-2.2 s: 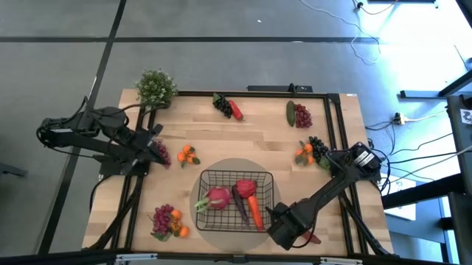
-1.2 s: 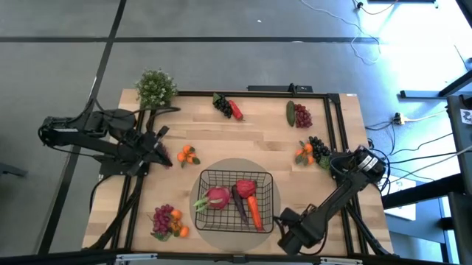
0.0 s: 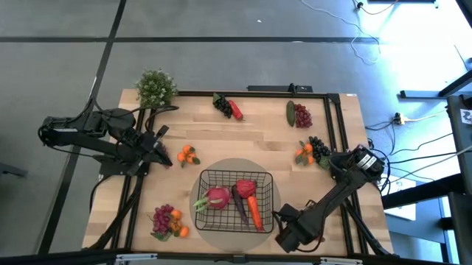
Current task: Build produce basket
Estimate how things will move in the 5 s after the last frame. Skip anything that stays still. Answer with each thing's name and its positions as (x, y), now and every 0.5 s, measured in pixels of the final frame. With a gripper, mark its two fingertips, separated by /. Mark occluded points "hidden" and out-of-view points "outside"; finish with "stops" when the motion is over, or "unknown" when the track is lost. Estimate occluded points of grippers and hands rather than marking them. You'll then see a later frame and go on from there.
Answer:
robot's left gripper: (173, 165)/(173, 165) (172, 165)/(172, 165) (171, 167)/(171, 167) (169, 168)/(169, 168) (170, 168)/(170, 168) (170, 168)/(170, 168) (167, 171)/(167, 171) (167, 171)/(167, 171) (168, 170)/(168, 170) (181, 145)/(181, 145) (184, 124)/(184, 124)
robot's right gripper: (300, 227)/(302, 224) (286, 216)/(290, 213) (251, 191)/(255, 189) (243, 197)/(246, 195) (244, 199)/(249, 196) (243, 198)/(248, 196) (242, 200)/(248, 196) (240, 201)/(247, 195) (248, 180)/(256, 172) (256, 159)/(262, 150) (278, 137)/(284, 129)

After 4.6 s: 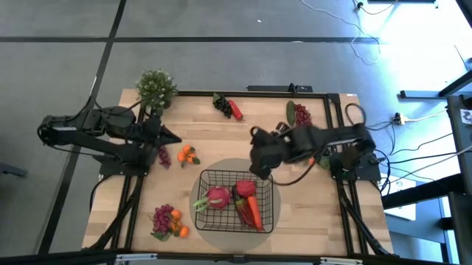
red chili pepper: (235, 110) (235, 110) (235, 110) (235, 110) (235, 110) (235, 110) (235, 110) (240, 112) (244, 120) (240, 157) (249, 197)
robot's left gripper: (183, 140)/(183, 140) (183, 122)/(183, 122) (184, 117)/(184, 117) (183, 109)/(183, 109) (184, 110)/(184, 110) (184, 110)/(184, 110) (184, 110)/(184, 110) (184, 110)/(184, 110) (185, 113)/(185, 113) (188, 119)/(188, 119) (190, 132)/(190, 132)
robot's right gripper: (258, 154)/(264, 144) (276, 138)/(282, 130) (249, 121)/(255, 116) (239, 115)/(245, 110) (237, 119)/(243, 114) (236, 118)/(241, 113) (239, 118)/(241, 116) (249, 121)/(250, 119) (255, 129)/(257, 126) (252, 162)/(252, 159) (267, 198)/(265, 195)

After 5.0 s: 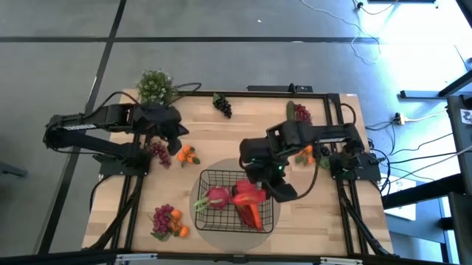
robot's left gripper: (190, 132)/(190, 132) (189, 153)/(189, 153) (189, 153)/(189, 153) (189, 153)/(189, 153) (189, 153)/(189, 153) (189, 153)/(189, 153) (187, 156)/(187, 156) (175, 157)/(175, 157) (169, 160)/(170, 160) (170, 156)/(171, 159) (172, 150)/(173, 153)
robot's right gripper: (267, 198)/(265, 195) (272, 202)/(270, 200) (274, 194)/(273, 191) (274, 195)/(272, 190) (276, 197)/(274, 193) (281, 198)/(279, 189) (269, 194)/(267, 185) (267, 176)/(267, 165) (271, 165)/(274, 155) (266, 143)/(272, 136) (271, 106)/(279, 104)

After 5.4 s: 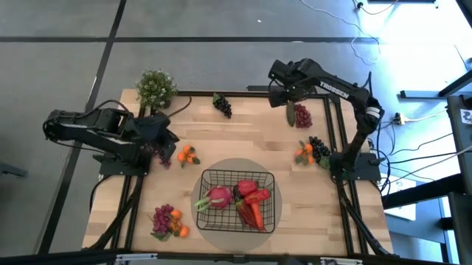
green cucumber: (291, 113) (291, 113) (291, 113) (291, 113) (291, 114) (287, 114) (282, 113) (272, 110) (263, 112) (257, 151) (254, 182)
robot's left gripper: (179, 137)/(181, 140) (180, 125)/(182, 127) (179, 121)/(181, 123) (179, 120)/(181, 121) (179, 120)/(181, 121) (179, 120)/(181, 121) (178, 120)/(181, 122) (178, 120)/(181, 122) (179, 121)/(181, 124) (183, 130)/(184, 133) (183, 132)/(184, 136)
robot's right gripper: (285, 104)/(293, 102) (287, 104)/(294, 103) (288, 107)/(296, 107) (288, 108)/(295, 108) (288, 111)/(295, 111) (287, 112)/(292, 111) (279, 112)/(282, 111) (268, 107)/(271, 106) (257, 109)/(259, 107) (252, 143)/(255, 140) (246, 194)/(249, 192)

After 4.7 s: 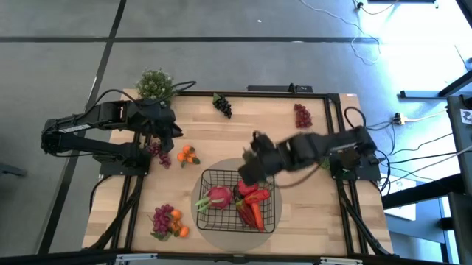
green cucumber: (255, 166) (253, 193) (252, 207) (253, 210) stops
robot's left gripper: (183, 131)/(184, 134) (183, 132)/(184, 136) (183, 132)/(184, 136) (183, 132)/(184, 136) (181, 133)/(182, 136) (171, 137)/(172, 139) (171, 136)/(172, 139) (171, 134)/(173, 136) (171, 135)/(174, 137) (171, 135)/(174, 136) (172, 145)/(175, 146)
robot's right gripper: (251, 164)/(254, 163) (247, 203)/(250, 201) (252, 206)/(256, 204) (248, 208)/(254, 204) (243, 205)/(249, 200) (245, 189)/(251, 183) (241, 169)/(245, 161) (249, 159)/(253, 151) (276, 134)/(281, 127) (294, 129)/(300, 124) (293, 141)/(299, 136)

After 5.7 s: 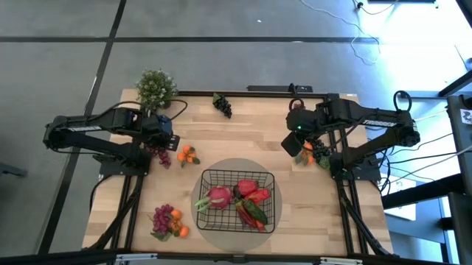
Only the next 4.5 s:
robot's left gripper: (168, 146)/(171, 147) (166, 151)/(169, 151) (160, 154)/(167, 153) (160, 155)/(170, 151) (162, 154)/(172, 154) (164, 155)/(174, 154) (166, 150)/(175, 149) (157, 150)/(166, 148) (158, 151)/(167, 149) (153, 149)/(161, 147)
robot's right gripper: (289, 141)/(294, 136) (287, 141)/(293, 135) (287, 141)/(292, 135) (287, 141)/(292, 135) (287, 141)/(292, 135) (287, 141)/(292, 135) (280, 146)/(282, 139) stops

